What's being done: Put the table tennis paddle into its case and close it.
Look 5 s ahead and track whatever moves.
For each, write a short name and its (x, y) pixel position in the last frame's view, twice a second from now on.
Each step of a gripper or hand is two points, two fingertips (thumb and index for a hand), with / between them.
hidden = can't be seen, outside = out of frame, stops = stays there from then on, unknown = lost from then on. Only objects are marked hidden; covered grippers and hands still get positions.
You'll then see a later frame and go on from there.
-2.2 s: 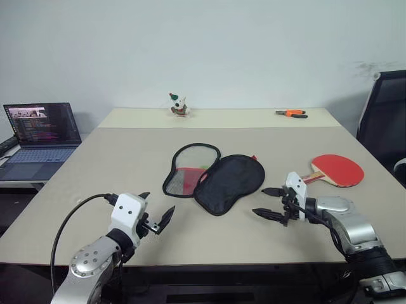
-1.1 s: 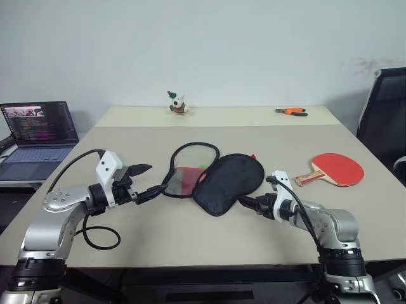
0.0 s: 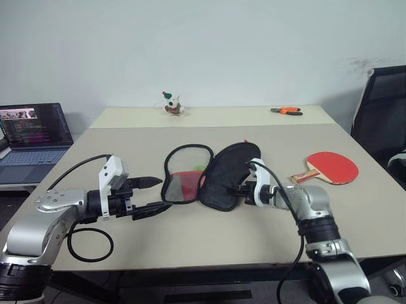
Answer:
red table tennis paddle: (329, 169) (329, 169) (330, 170) (334, 170) (332, 170) (327, 165) (317, 158) (308, 163) (304, 174) (302, 173) (284, 163)
red and black paddle case: (211, 175) (219, 177) (226, 178) (234, 179) (232, 180) (232, 180) (231, 180) (228, 180) stops
green ring zipper charm: (200, 172) (202, 171) (205, 171) (209, 170) (208, 170) (207, 170) (206, 170) (203, 171) stops
left gripper: (163, 181)/(173, 204) (167, 181)/(176, 204) (170, 182)/(179, 206) (173, 182)/(181, 207) (178, 180)/(185, 204) (181, 178)/(188, 203) (181, 179)/(188, 204) (184, 181)/(190, 206) (188, 181)/(193, 206) (187, 182)/(192, 208) (182, 183)/(188, 208)
right gripper: (231, 188)/(228, 191) (241, 188)/(238, 190) (251, 186)/(248, 188) (263, 182)/(261, 184) (290, 177)/(281, 179) (305, 173)/(296, 176) (310, 175)/(305, 178) (319, 186)/(311, 189) (320, 194)/(306, 199) (312, 184)/(300, 188) (293, 176)/(286, 179)

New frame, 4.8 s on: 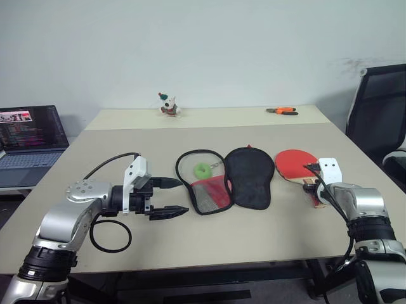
red table tennis paddle: (301, 172) (259, 151) (255, 159) (251, 167) stops
red and black paddle case: (226, 180) (224, 179) (224, 179) (224, 179) (225, 179) (226, 179) (232, 178) (242, 176) (250, 175) stops
left gripper: (184, 183)/(189, 209) (180, 182)/(187, 208) (180, 181)/(186, 207) (179, 181)/(186, 206) (177, 182)/(182, 199) (175, 184)/(178, 190) (191, 176)/(192, 177) (225, 157)/(226, 159) (241, 147)/(242, 149) (215, 156)/(216, 158) (201, 161)/(201, 163)
right gripper: (311, 184)/(303, 187) (266, 165)/(260, 168) (263, 172)/(256, 174) (260, 179)/(252, 181) (262, 174)/(250, 180) (263, 168)/(249, 180) (269, 166)/(254, 179) (281, 166)/(264, 178) (293, 167)/(274, 175) (281, 174)/(265, 178) (272, 178)/(258, 180)

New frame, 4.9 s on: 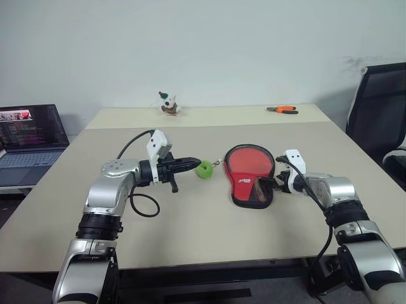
red table tennis paddle: (251, 168) (249, 168) (241, 169) (226, 177) (225, 196) (234, 203) (234, 203) (234, 203) (238, 203) stops
red and black paddle case: (250, 175) (248, 175) (241, 175) (226, 185) (226, 206) (235, 215) (235, 216) (235, 216) (239, 216) stops
green ring zipper charm: (204, 170) (202, 170) (197, 171) (190, 173) (184, 183) (190, 182) (190, 182) (190, 182) (195, 180) (195, 181) (195, 175)
left gripper: (201, 161)/(202, 163) (199, 161)/(200, 163) (193, 168)/(194, 170) (187, 190)/(187, 192) (188, 213)/(188, 215) (188, 216)/(188, 218) (187, 214)/(188, 216) (187, 213)/(187, 215) (176, 175)/(190, 186) (187, 175)/(202, 187) (194, 182)/(197, 185)
right gripper: (273, 177)/(258, 179) (264, 182)/(257, 181) (252, 184)/(248, 184) (234, 193)/(231, 194) (236, 213)/(233, 214) (248, 219)/(244, 221) (255, 206)/(246, 213) (262, 193)/(247, 205) (237, 193)/(222, 206) (233, 194)/(217, 207) (234, 194)/(218, 207)

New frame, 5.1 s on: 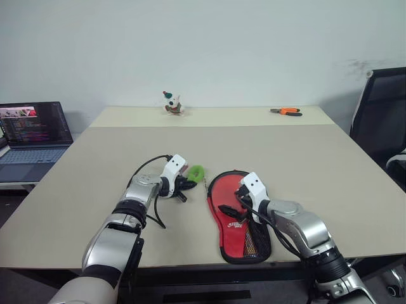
green ring zipper charm: (195, 174) (197, 171) (200, 165) (209, 161) (226, 161) (228, 159) hidden hidden hidden (243, 183) (232, 184)
left gripper: (195, 182)/(197, 184) (194, 176)/(197, 178) (196, 168)/(199, 170) (205, 163)/(207, 165) (221, 163)/(223, 165) (223, 160)/(225, 162) (223, 158)/(225, 160) (221, 156)/(223, 158) (231, 167)/(233, 169) (226, 155)/(239, 179) (209, 150)/(225, 176)
right gripper: (234, 194)/(218, 206) (234, 192)/(219, 204) (234, 195)/(219, 207) (236, 203)/(221, 216) (240, 213)/(225, 225) (240, 218)/(226, 230) (240, 222)/(226, 233) (241, 225)/(227, 236) (238, 224)/(224, 234) (235, 221)/(222, 233) (234, 217)/(219, 229)
human hand: outside outside outside outside (40, 106)/(36, 114) (60, 103)/(56, 110) (71, 100)/(66, 108) (76, 99)/(71, 108) (70, 128)/(76, 135) (46, 127)/(55, 142) outside

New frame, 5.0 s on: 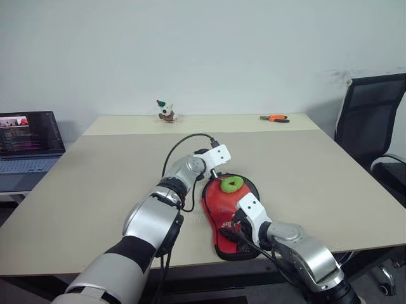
red table tennis paddle: (232, 204) (230, 202) (240, 199) stops
red and black paddle case: (233, 216) (232, 214) (242, 213) stops
green ring zipper charm: (232, 184) (229, 183) (240, 180) (239, 180) (239, 180) (237, 181) (235, 177) (233, 170) (232, 162) hidden hidden
left gripper: (207, 149)/(224, 175) (182, 155)/(198, 172) (178, 179)/(188, 195) (223, 183)/(232, 204) (227, 191)/(234, 211) (227, 192)/(235, 212) (227, 192)/(235, 213) (228, 192)/(236, 213) stops
right gripper: (233, 217)/(219, 229) (236, 212)/(221, 227) (250, 194)/(239, 214) (266, 186)/(253, 207) (256, 172)/(245, 193) (239, 178)/(232, 193) (233, 176)/(229, 187) (232, 170)/(229, 176) (230, 163)/(228, 165) (244, 165)/(242, 167) (261, 167)/(259, 170)

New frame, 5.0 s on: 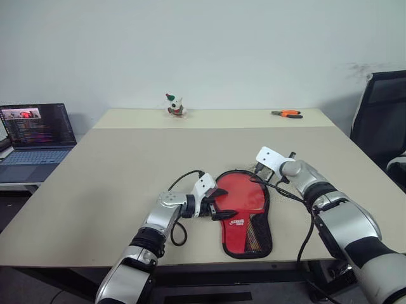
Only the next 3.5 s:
red table tennis paddle: (242, 200) (243, 201) (245, 201) (247, 202) (249, 203) (250, 204) (250, 204) (242, 203)
red and black paddle case: (243, 213) (244, 213) (246, 214) (248, 215) (250, 216) (251, 217) (251, 217) (242, 216)
green ring zipper charm: hidden hidden (289, 197) (290, 224) (287, 262) (277, 286) (262, 284) (253, 274)
left gripper: (228, 193)/(239, 213) (235, 192)/(244, 214) (242, 192)/(249, 215) (245, 193)/(252, 216) (247, 195)/(253, 217) (248, 196)/(254, 218) (248, 196)/(255, 218) (231, 196)/(239, 217)
right gripper: (261, 167)/(259, 170) (275, 181)/(273, 184) (289, 195)/(287, 199) (293, 227)/(291, 230) (291, 267)/(288, 271) (281, 289)/(278, 297) (269, 271)/(269, 299) (272, 199)/(264, 221)

